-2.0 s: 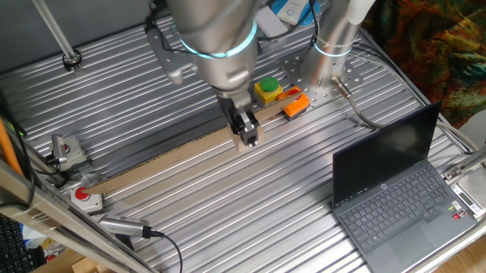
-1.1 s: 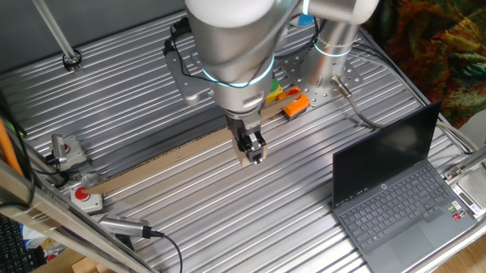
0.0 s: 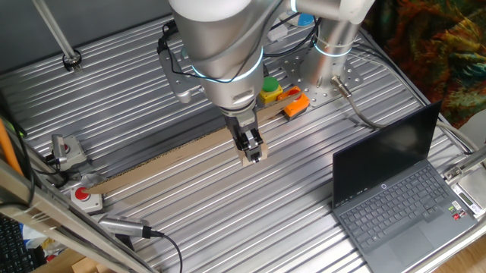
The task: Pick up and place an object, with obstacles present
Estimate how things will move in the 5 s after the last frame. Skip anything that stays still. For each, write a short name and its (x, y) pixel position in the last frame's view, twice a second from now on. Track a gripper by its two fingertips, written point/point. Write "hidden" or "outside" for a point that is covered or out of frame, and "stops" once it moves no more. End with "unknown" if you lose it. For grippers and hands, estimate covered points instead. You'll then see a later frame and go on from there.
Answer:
wooden block: (251, 152) (251, 152) (251, 152) (251, 152) (251, 152) (251, 152) (250, 152) (247, 159) (241, 165) (236, 173) (232, 180)
gripper: (251, 153)/(240, 132) (251, 153)/(240, 132) (251, 154)/(241, 132) (250, 154)/(241, 132) (250, 154)/(241, 132) (250, 153)/(241, 132) (250, 155)/(240, 135) (246, 162)/(236, 142) (239, 170)/(230, 150) (234, 177)/(226, 157) (231, 187)/(223, 167)

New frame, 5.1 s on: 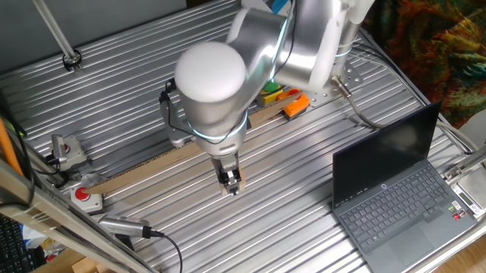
wooden block: (232, 182) (230, 188) (229, 194) stops
gripper: (231, 187)/(223, 167) (230, 192)/(222, 172) (230, 199)/(222, 179) stops

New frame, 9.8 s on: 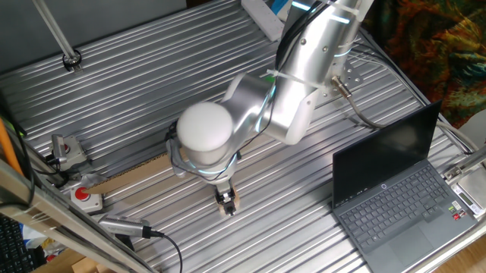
wooden block: (228, 202) (228, 199) (227, 199) (229, 193) (233, 187) (236, 184) (237, 183) (238, 180) (237, 174) (237, 165) (237, 161)
gripper: (230, 209)/(219, 180) (228, 204)/(222, 186) (228, 203)/(221, 185) (231, 196)/(225, 178) (234, 191)/(227, 172) (238, 187)/(231, 167) (239, 186)/(232, 166) (239, 181)/(232, 161) (238, 173)/(230, 152) (237, 165)/(230, 145) (237, 163)/(230, 142)

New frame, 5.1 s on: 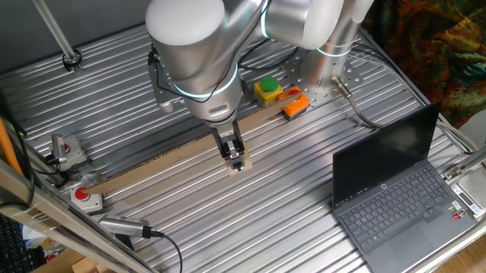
wooden block: (237, 161) (236, 162) (237, 162) (236, 162) (235, 161) (234, 160) (234, 160) (233, 159) (234, 153) (233, 136) (230, 118)
gripper: (237, 162)/(230, 142) (237, 163)/(229, 143) (238, 163)/(229, 143) (238, 163)/(228, 144) (238, 163)/(227, 144) (238, 163)/(227, 144) (238, 163)/(227, 143) (238, 161)/(228, 141) (238, 154)/(227, 133) (238, 135)/(225, 116) (232, 113)/(218, 96)

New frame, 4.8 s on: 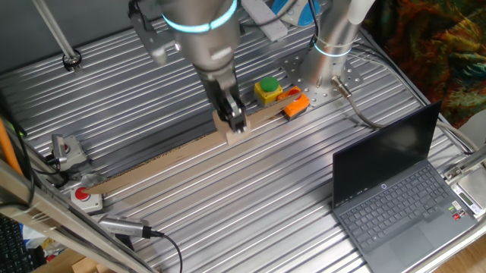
wooden block: (232, 127) (228, 105) (226, 98) (225, 91) (224, 86) stops
gripper: (235, 126)/(222, 107) (231, 105)/(217, 88) (230, 89)/(214, 75) (229, 83)/(214, 70) stops

